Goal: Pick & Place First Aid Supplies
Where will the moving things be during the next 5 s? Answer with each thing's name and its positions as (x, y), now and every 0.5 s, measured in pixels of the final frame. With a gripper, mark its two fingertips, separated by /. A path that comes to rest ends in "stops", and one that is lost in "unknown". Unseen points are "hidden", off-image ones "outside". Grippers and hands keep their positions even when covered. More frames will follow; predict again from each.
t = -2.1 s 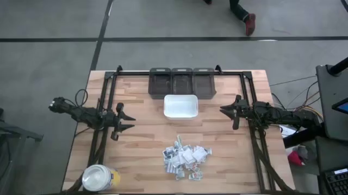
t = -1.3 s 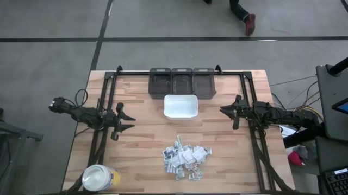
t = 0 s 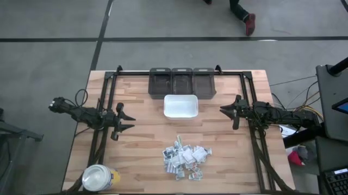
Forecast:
robot's right gripper: (220, 110)/(220, 108) (220, 110)/(220, 108) (220, 110)/(220, 109) (220, 110)/(220, 109) (220, 114)/(219, 112) (222, 125)/(221, 124) (223, 139)/(223, 137) (217, 149)/(216, 147) (211, 151)/(211, 150) (211, 148)/(211, 147) (211, 150)/(210, 146)

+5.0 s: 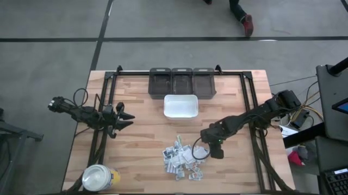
robot's right gripper: (211, 150)/(210, 146) (210, 148)/(209, 144) (209, 151)/(209, 147) (209, 151)/(209, 147) (209, 150)/(208, 146) (210, 152)/(209, 148) (209, 150)/(209, 147) (212, 147)/(212, 147) (228, 139)/(228, 139) (209, 117)/(209, 117) (206, 99)/(206, 99)

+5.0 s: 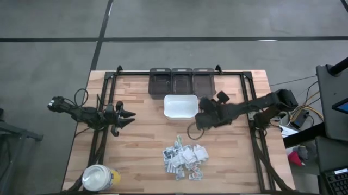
robot's right gripper: (206, 99)/(206, 99) (205, 86)/(205, 86) (210, 77)/(210, 77) (204, 75)/(204, 75) (205, 84)/(205, 84) (205, 85)/(205, 85) (205, 86)/(207, 84) (206, 85)/(208, 83) (210, 99)/(210, 97) (208, 115)/(208, 113) (210, 117)/(211, 116)

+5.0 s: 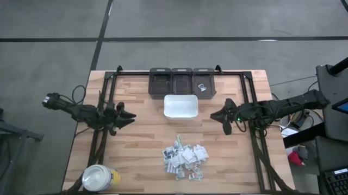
robot's left gripper: (138, 118)/(137, 122) (150, 129)/(150, 134) (160, 141)/(160, 146) (167, 148)/(167, 153) (167, 148)/(168, 153) (167, 146)/(168, 150) (166, 146)/(168, 150) (167, 147)/(167, 148) stops

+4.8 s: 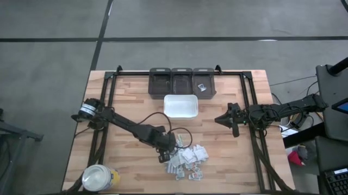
robot's left gripper: (168, 148)/(168, 148) (171, 148)/(171, 148) (171, 146)/(172, 151) (170, 146)/(171, 150) (171, 147)/(171, 147) (171, 144)/(171, 144) (170, 141)/(170, 141) (165, 141)/(165, 141) (163, 141)/(163, 142) (158, 139)/(160, 142) (161, 139)/(162, 143)

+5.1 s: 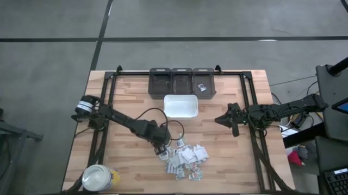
robot's left gripper: (161, 138)/(162, 141) (158, 135)/(160, 138) (156, 129)/(158, 133) (154, 134)/(154, 138) (155, 139)/(155, 143) (158, 138)/(158, 142) (157, 139)/(157, 142) (157, 140)/(157, 141) (157, 140)/(157, 141) (158, 139)/(158, 140) (178, 137)/(177, 137)

